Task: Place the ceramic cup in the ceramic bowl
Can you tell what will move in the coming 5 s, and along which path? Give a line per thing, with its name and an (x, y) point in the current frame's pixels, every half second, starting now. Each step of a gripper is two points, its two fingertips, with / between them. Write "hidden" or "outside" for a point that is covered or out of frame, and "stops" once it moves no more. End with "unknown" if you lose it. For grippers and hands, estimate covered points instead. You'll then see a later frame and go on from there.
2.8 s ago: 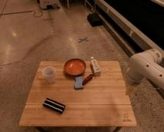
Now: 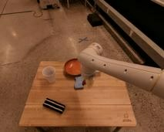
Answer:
robot's right gripper: (86, 87)/(79, 75) (77, 85)/(70, 73) (67, 81)/(59, 71) (58, 79)/(50, 69) (53, 79)/(46, 70) (55, 77)/(48, 70) (52, 74)/(49, 70) (54, 68)/(52, 66) (62, 68)/(59, 64) (59, 74)/(51, 65) (55, 78)/(44, 69)

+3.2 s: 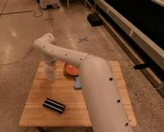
translucent plastic cup: (50, 73) (50, 73) (50, 73) (50, 73) (50, 73) (50, 73) (50, 74) (51, 72) (54, 65) (61, 63) (67, 63)
robot's right gripper: (54, 72)/(50, 68) (58, 66)/(57, 65) (62, 70)/(57, 64) (56, 76)/(45, 66) (56, 79)/(44, 70) (55, 80)/(46, 73) (53, 79)/(50, 77) (53, 72)/(52, 72) (57, 66)/(56, 66) (63, 64)/(63, 64) (70, 64)/(70, 64)

